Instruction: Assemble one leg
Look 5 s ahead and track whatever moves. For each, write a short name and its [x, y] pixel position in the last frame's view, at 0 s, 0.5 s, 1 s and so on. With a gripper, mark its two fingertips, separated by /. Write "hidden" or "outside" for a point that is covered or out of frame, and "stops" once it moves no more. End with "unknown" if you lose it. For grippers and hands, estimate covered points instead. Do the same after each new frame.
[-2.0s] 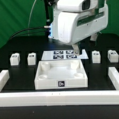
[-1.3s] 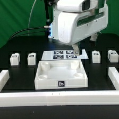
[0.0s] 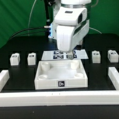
white square tabletop: [61, 74] [61, 74] [61, 74] [61, 74] [61, 74] [61, 74] [61, 74] [62, 73] [66, 74] [71, 76] [78, 78]
gripper: [72, 58]/[77, 50] [71, 58]/[77, 50] [67, 60]/[67, 51] [63, 61]/[60, 54] [63, 63]/[61, 55] [64, 66]/[62, 57] [63, 65]/[62, 60] [63, 63]/[62, 62] [63, 63]/[62, 62] [69, 64]/[69, 63] [78, 66]/[78, 65]

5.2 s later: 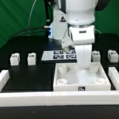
white square tabletop: [81, 78] [89, 82] stops
gripper: [82, 66]/[82, 65] [87, 69]/[86, 68] [87, 70]/[87, 69] [88, 74]/[86, 65] [89, 70]/[86, 61] [86, 53]/[85, 46] [84, 54]/[87, 47] [78, 52]/[92, 48] [89, 50]/[105, 47] [103, 48]/outside [100, 48]/[116, 46]

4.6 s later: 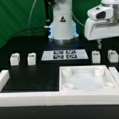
white table leg with tags: [113, 56] [113, 56] [113, 56] [113, 56] [113, 56] [113, 56] [113, 56] [112, 51] [111, 44] [111, 43] [110, 42]
gripper: [103, 48]/outside [99, 48]/[115, 46] [103, 48]/[118, 46] [107, 52]/outside [108, 56]/outside [107, 58]/outside [111, 58]/[118, 57] [111, 56]/[118, 55] [107, 41]/[115, 40] [110, 45]/[117, 44] [106, 40]/[113, 39]

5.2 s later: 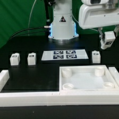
white table leg with tags: [108, 40] [109, 42] [109, 43] [109, 45] [107, 46] [108, 59] [107, 62] [107, 63] [109, 65] [111, 68] [111, 71]
gripper: [104, 38]/[112, 37] [106, 39]/[114, 38] [105, 39]/[113, 37] [105, 40]/[114, 38] [103, 41]/[112, 40] [103, 53]/[113, 52] [102, 56]/[111, 54] [103, 58]/[112, 57] [101, 60]/[111, 58] [109, 63]/[118, 61] [108, 66]/[117, 64]

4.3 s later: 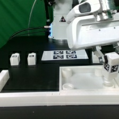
white table leg with tags: [111, 67] [111, 70] [111, 73] [111, 75] stops
gripper: [107, 63]/[116, 61] [109, 64]/[118, 62] [107, 69]/[116, 67] [106, 70]/[116, 68] [103, 64]/outside [103, 60]/outside [102, 61]/outside [108, 60]/outside [100, 68]/outside [104, 68]/outside [101, 69]/outside

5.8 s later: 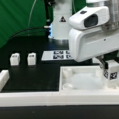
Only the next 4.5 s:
gripper: [106, 69]/[118, 64] [107, 68]/[117, 65] [106, 67]/[117, 66] [105, 65]/[115, 68] [109, 65]/[114, 69] [108, 63]/[118, 71] [101, 67]/outside [100, 70]/outside [100, 71]/outside [105, 70]/[116, 68]

